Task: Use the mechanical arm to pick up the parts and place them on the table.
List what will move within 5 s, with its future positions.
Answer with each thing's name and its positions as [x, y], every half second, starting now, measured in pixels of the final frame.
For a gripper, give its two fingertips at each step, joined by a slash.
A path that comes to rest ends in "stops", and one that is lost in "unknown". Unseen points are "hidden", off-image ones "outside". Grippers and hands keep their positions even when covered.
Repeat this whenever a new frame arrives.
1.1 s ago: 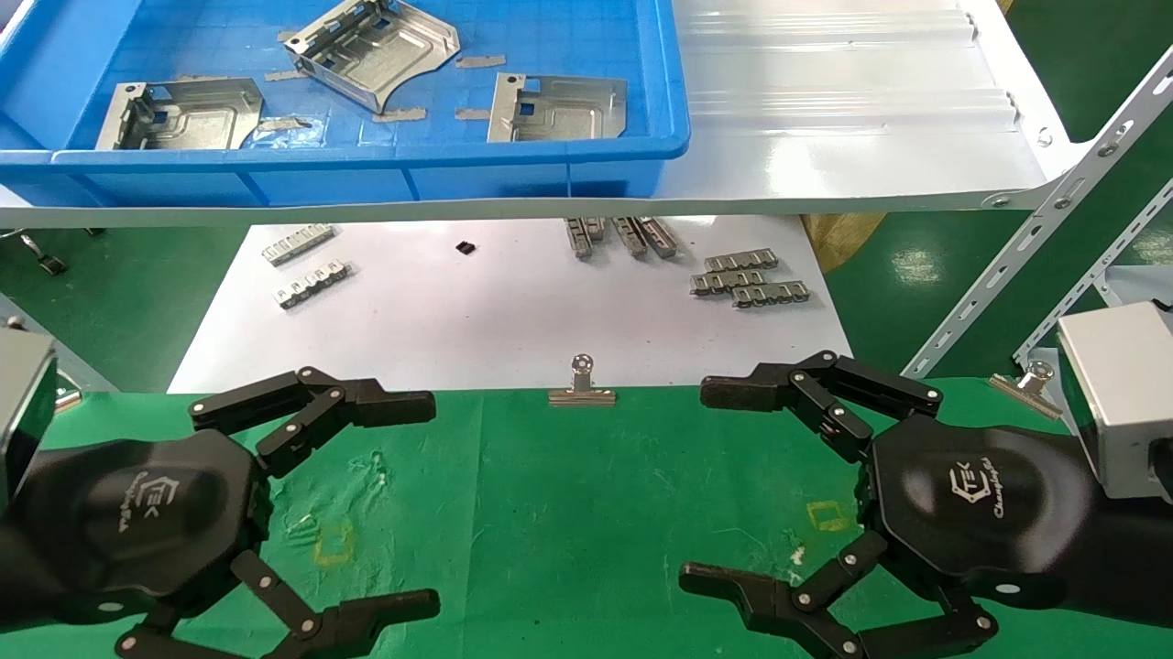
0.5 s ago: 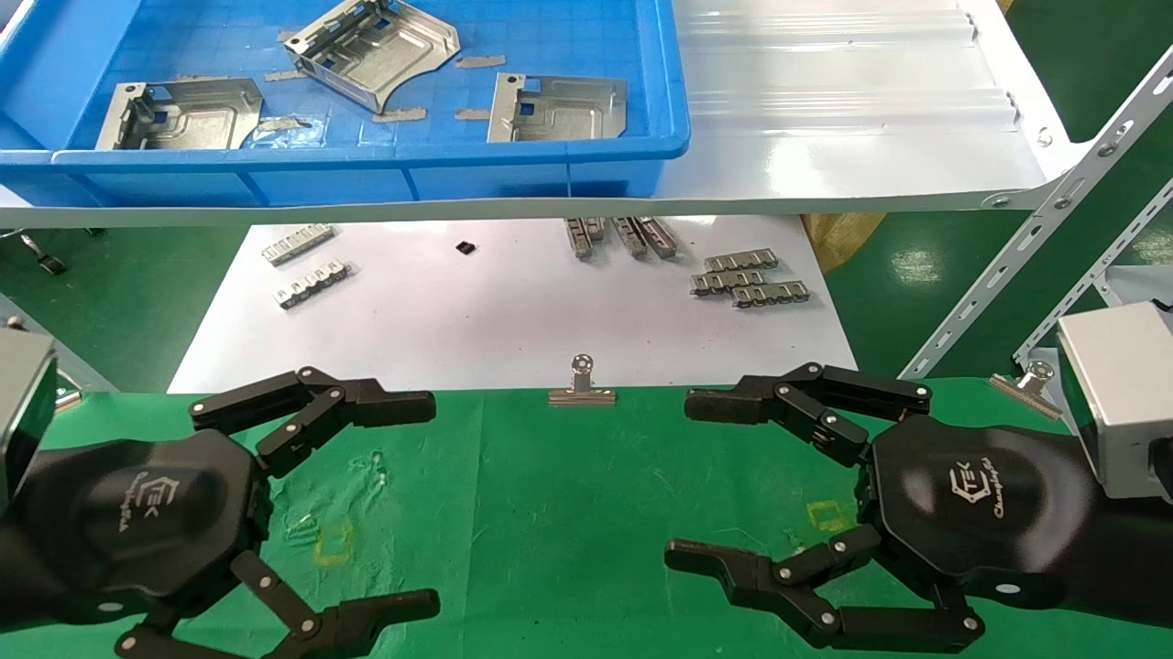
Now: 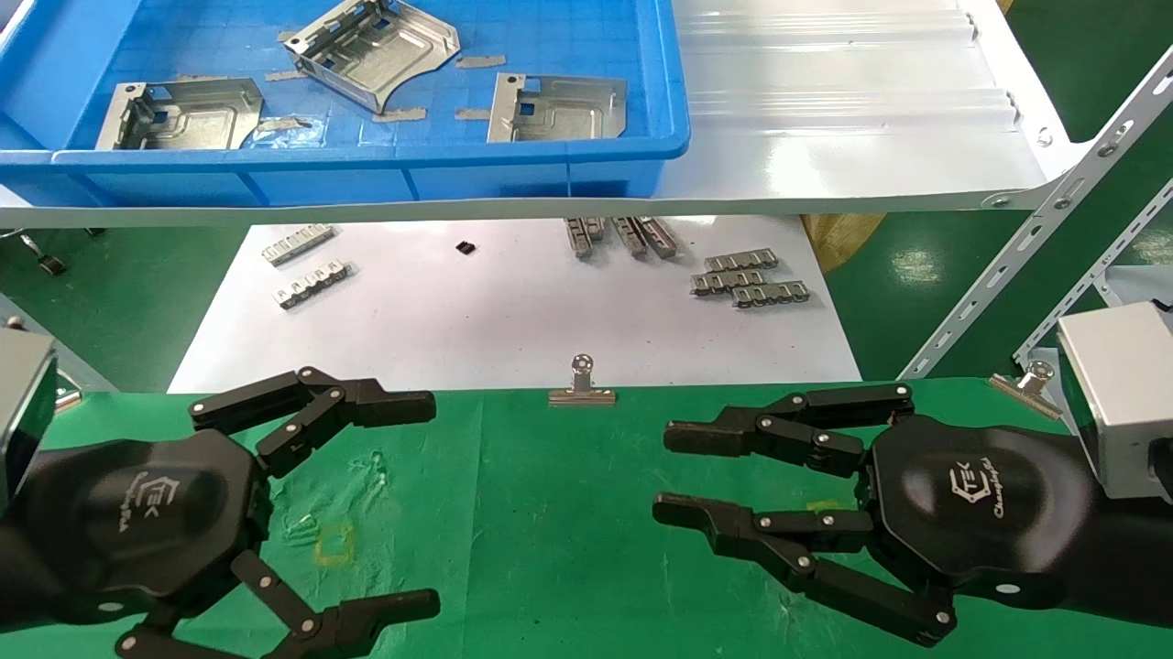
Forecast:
stamped metal bracket: [372, 48] [372, 48] [372, 48] [372, 48] [372, 48] [390, 34] [451, 38] [424, 216] [354, 439] [327, 526] [330, 528]
robot's left gripper: [412, 581]/[410, 419] [424, 187]/[380, 84] outside [361, 35]/outside [354, 43]/[306, 11] [361, 15]/[343, 2] outside [397, 140]/[393, 124] [355, 398]/[355, 384] [332, 478]/[333, 466] [338, 482]/[340, 464]
robot's right gripper: [663, 520]/[671, 432] [659, 485]/[661, 461] [659, 477]/[660, 468] [659, 479]/[660, 467] [659, 501]/[665, 447] [671, 547]/[682, 413] [685, 574]/[697, 397] stops

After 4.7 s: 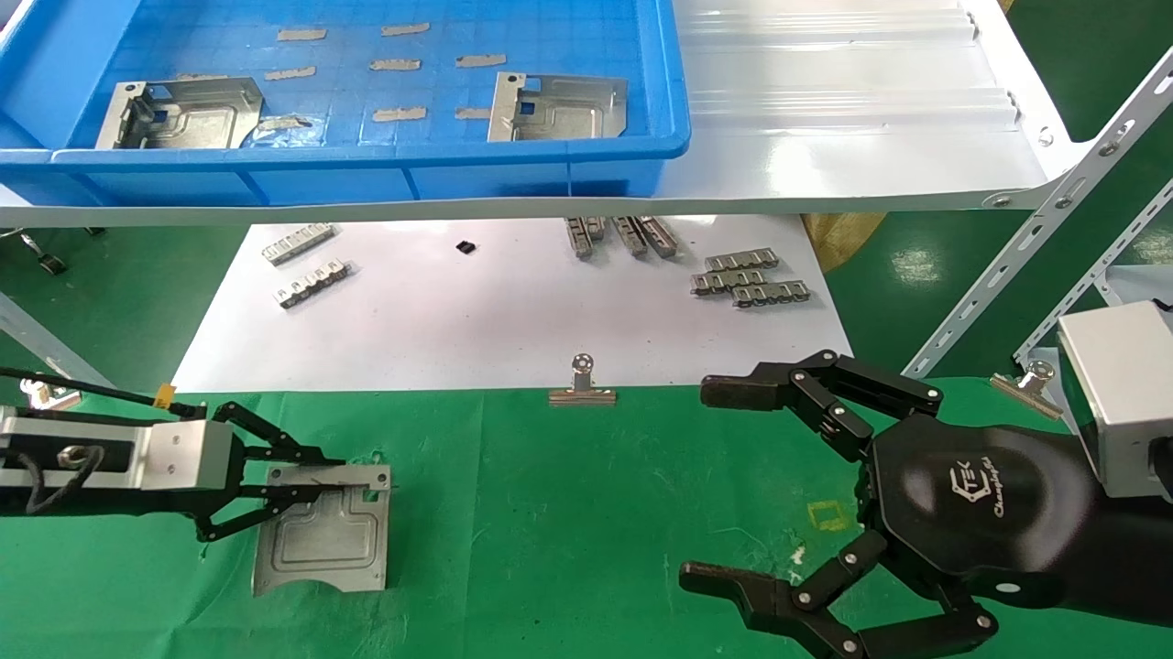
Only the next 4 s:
robot's left gripper: [333, 484]/[335, 471] [344, 471]/[345, 446] [352, 463]/[348, 405] [375, 469]/[366, 386] [401, 470]/[387, 374] [414, 491]/[400, 379] [416, 562]/[410, 414] [413, 616]/[414, 443] [414, 603]/[413, 437]

